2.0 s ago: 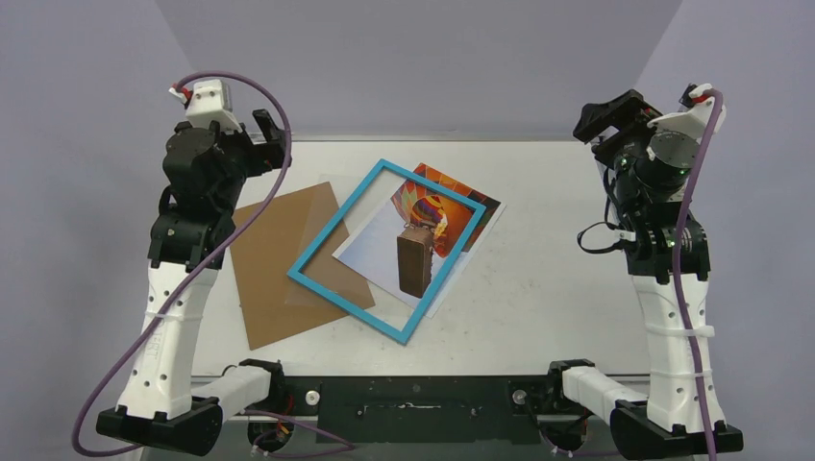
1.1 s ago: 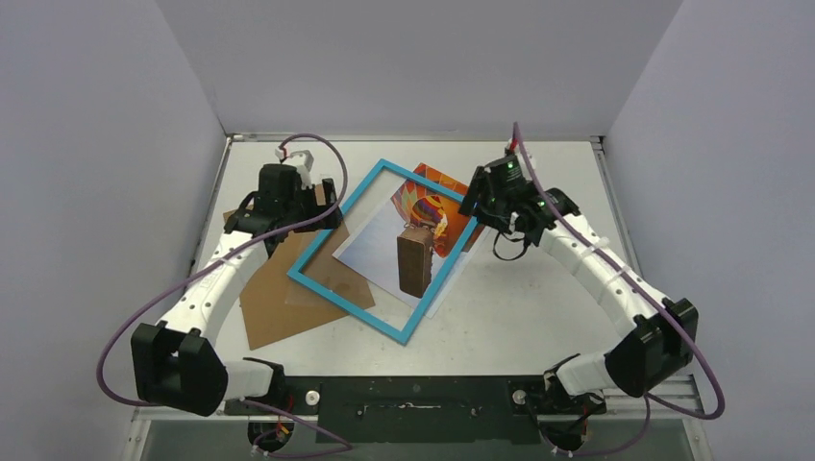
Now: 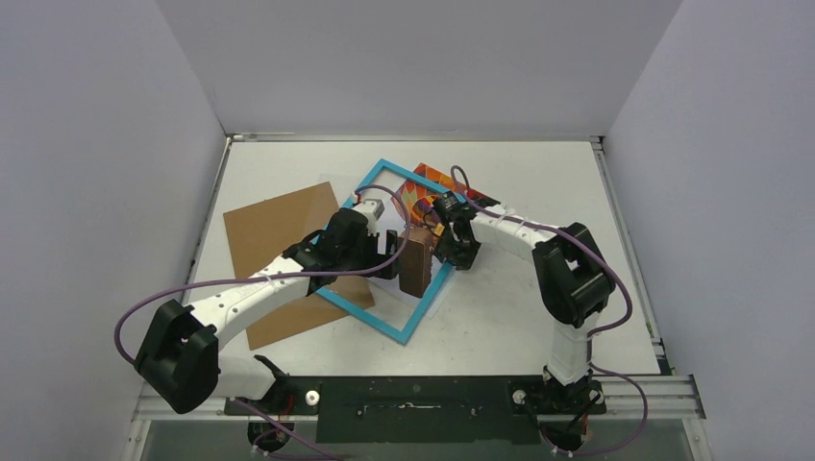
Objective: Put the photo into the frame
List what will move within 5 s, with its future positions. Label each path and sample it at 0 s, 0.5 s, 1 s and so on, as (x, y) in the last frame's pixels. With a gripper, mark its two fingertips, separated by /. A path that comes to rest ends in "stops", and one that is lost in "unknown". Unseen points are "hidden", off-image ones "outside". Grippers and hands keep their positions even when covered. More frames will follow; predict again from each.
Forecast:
blue and wood picture frame: (391, 245) (388, 247) (387, 247) (386, 232) (388, 229) (392, 222) (400, 220) (408, 218) (405, 204) (397, 185) (418, 198)
robot's left gripper: (370, 262)/(401, 267) (377, 266)/(407, 274) (403, 269)/(426, 282) (412, 279)/(433, 291) (423, 287)/(438, 299) (420, 292)/(425, 296) (427, 279)/(432, 283) (430, 265)/(436, 269) (423, 241)/(438, 249) (383, 173)/(413, 190) (340, 181)/(374, 191)
robot's right gripper: (443, 261)/(457, 267) (445, 263)/(453, 267) (446, 260)/(454, 264) (446, 251)/(454, 255) (445, 250)/(453, 255) (444, 254)/(453, 261) (438, 241)/(459, 262) (445, 222)/(455, 238) (443, 204)/(447, 211) (430, 167)/(435, 174) (460, 169)/(467, 175)

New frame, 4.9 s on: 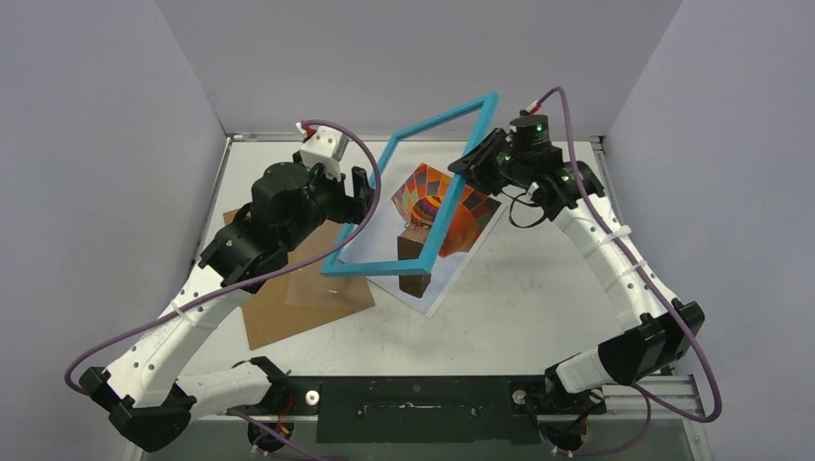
blue and wood picture frame: (409, 195) (481, 219) (526, 225) (560, 233) (575, 242) (552, 240) (530, 237) (521, 242) stops
robot's left gripper: (343, 180)/(377, 190) (348, 200)/(380, 208) (369, 242)/(396, 248) (371, 272)/(394, 275) (366, 269)/(388, 271) (351, 259)/(373, 259) (336, 257)/(359, 255) (327, 248)/(352, 244) (311, 249)/(338, 242) (285, 247)/(314, 233) (290, 230)/(318, 215)
robot's right gripper: (452, 167)/(458, 174) (512, 183)/(520, 188) (549, 192)/(560, 195) (574, 186)/(586, 188) (549, 186)/(560, 186) (503, 201)/(513, 200) (467, 224)/(476, 224) (456, 230)/(464, 231) (443, 231)/(466, 233) (429, 209)/(455, 213) (410, 223)/(433, 227)

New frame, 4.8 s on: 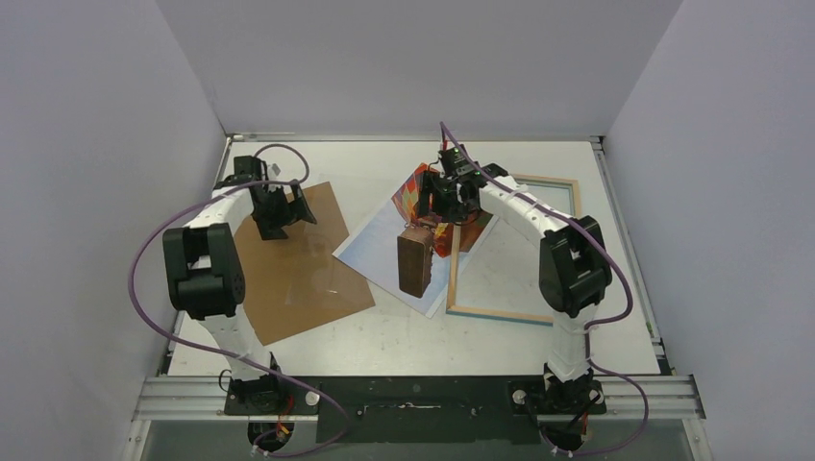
clear plastic sheet: (359, 243) (359, 243) (358, 243) (356, 243) (355, 243) (354, 243) (354, 243) (352, 241) (332, 230) (307, 222) (289, 215)
robot's left gripper: (287, 236)/(315, 221) (297, 196)/(318, 185) (302, 181)/(316, 172) (307, 178)/(318, 169) (312, 185)/(320, 174) (315, 184)/(319, 174) (318, 183)/(320, 177) (320, 182)/(320, 181) (303, 157)/(304, 156) (268, 143)/(270, 143) (237, 107)/(240, 106)
robot's right gripper: (417, 217)/(442, 220) (389, 231)/(410, 236) (376, 230)/(393, 236) (360, 227)/(376, 233) (359, 227)/(375, 233) (359, 228)/(375, 233) (358, 228)/(375, 233) (359, 227)/(376, 232) (408, 193)/(429, 203) (446, 212)/(468, 220) (446, 235)/(464, 239)

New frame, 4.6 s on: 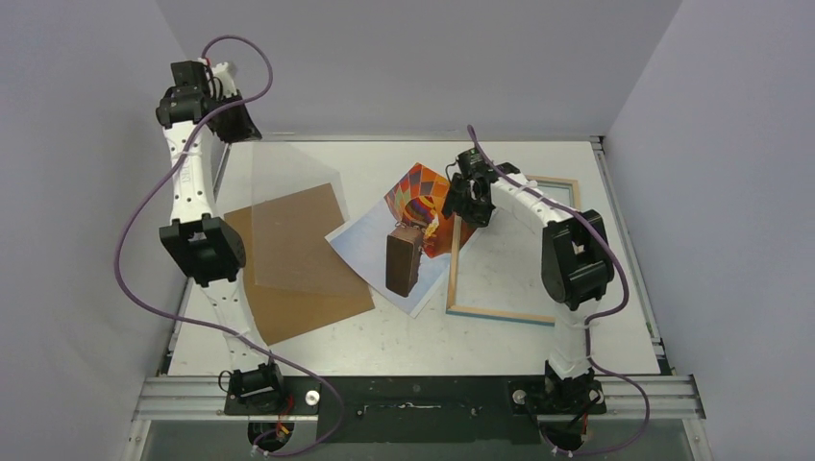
blue and wood picture frame: (517, 246) (510, 246) (503, 247) (497, 247) stops
clear plastic sheet: (301, 220) (285, 213) (269, 207) (253, 200) (281, 179) (308, 157) (318, 147) (323, 138) stops
robot's left gripper: (259, 136)/(261, 135) (232, 101)/(234, 101) (210, 94)/(213, 94) (224, 89)/(227, 88) (269, 79)/(272, 79) (283, 49)/(285, 49) (279, 17)/(280, 18) outside outside outside outside
robot's right gripper: (447, 218)/(469, 225) (445, 237)/(459, 240) (435, 242)/(443, 243) (420, 236)/(444, 239) (414, 164)/(443, 174) (397, 119)/(419, 128) (399, 95)/(412, 95) (409, 115)/(403, 103) (403, 127)/(395, 117) (397, 128)/(393, 124) (387, 128)/(386, 127)

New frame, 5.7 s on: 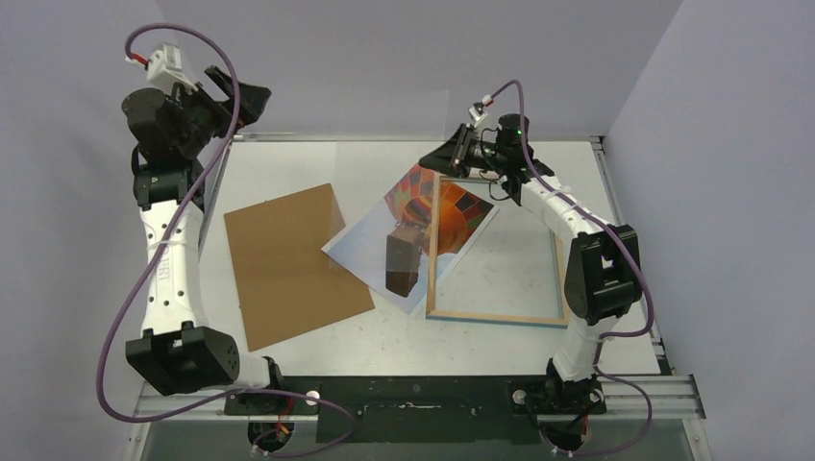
clear plastic sheet: (388, 190) (441, 223) (479, 241) (489, 240) (491, 233) (494, 235) (495, 238) (495, 239) stops
robot's left gripper: (237, 103)/(267, 89) (279, 187)/(303, 168) (350, 208)/(371, 196) (383, 216)/(401, 206) (394, 221)/(416, 211) (403, 224)/(422, 216) (411, 227)/(428, 220) (420, 228)/(430, 222) stops
robot's right gripper: (421, 160)/(422, 162) (484, 226)/(486, 227) (507, 241)/(509, 242) (515, 220)/(518, 221) (523, 212)/(525, 213) (530, 216)/(532, 217) (531, 217)/(534, 217) (534, 219)/(536, 220) stops

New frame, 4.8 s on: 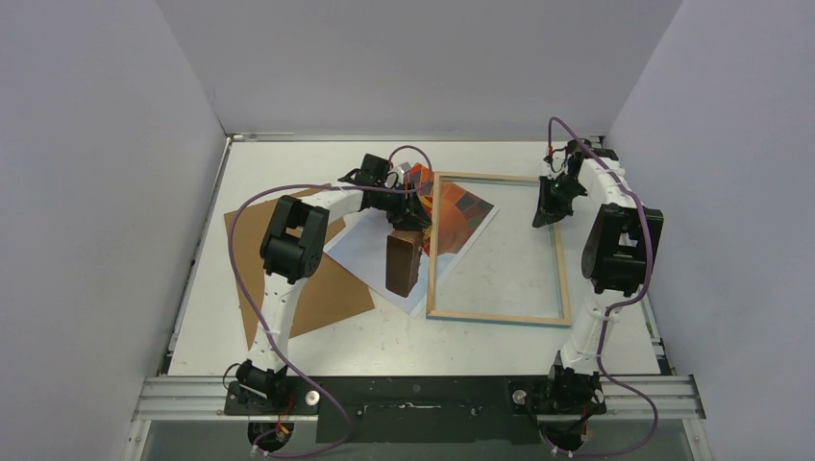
blue and wood picture frame: (497, 247) (490, 247) (477, 247) (467, 246) stops
clear plastic sheet: (495, 245) (490, 245) (477, 246) (467, 246) stops
robot's left gripper: (423, 228)/(432, 223) (423, 228)/(431, 223) (416, 226)/(427, 221) (403, 223)/(416, 218) (400, 222)/(413, 217) (396, 223)/(412, 217) (392, 221)/(409, 215) (391, 219)/(409, 214) (393, 221)/(412, 216) (402, 225)/(417, 219) (407, 226)/(423, 219)
robot's right gripper: (535, 225)/(538, 226) (527, 225)/(529, 226) (518, 229)/(521, 230) (508, 228)/(513, 231) (503, 226)/(509, 229) (495, 223)/(512, 232) (499, 221)/(520, 231) (514, 222)/(539, 231) (510, 231)/(535, 241) stops

